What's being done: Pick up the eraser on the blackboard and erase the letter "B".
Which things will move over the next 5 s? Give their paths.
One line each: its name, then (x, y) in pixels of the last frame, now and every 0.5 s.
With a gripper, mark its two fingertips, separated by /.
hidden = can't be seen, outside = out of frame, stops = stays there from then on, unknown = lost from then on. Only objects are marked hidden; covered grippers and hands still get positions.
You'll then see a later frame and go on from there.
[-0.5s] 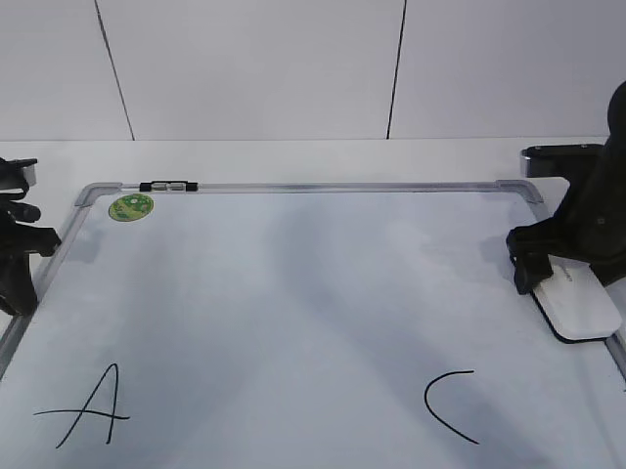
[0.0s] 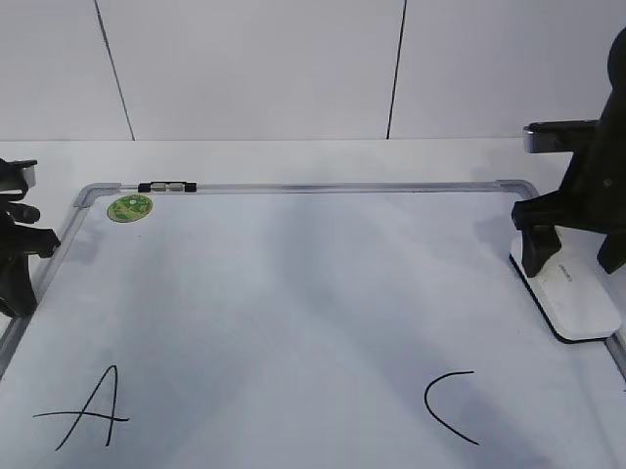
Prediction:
robot's left gripper: (46, 295)/(51, 294) (44, 299)/(48, 298) (40, 302)/(46, 302) (31, 250)/(57, 250) (14, 201)/(41, 200) outside outside outside stops
robot's right gripper: (541, 273)/(613, 269) (555, 267)/outside (568, 234)/outside (588, 196)/outside outside outside outside stops

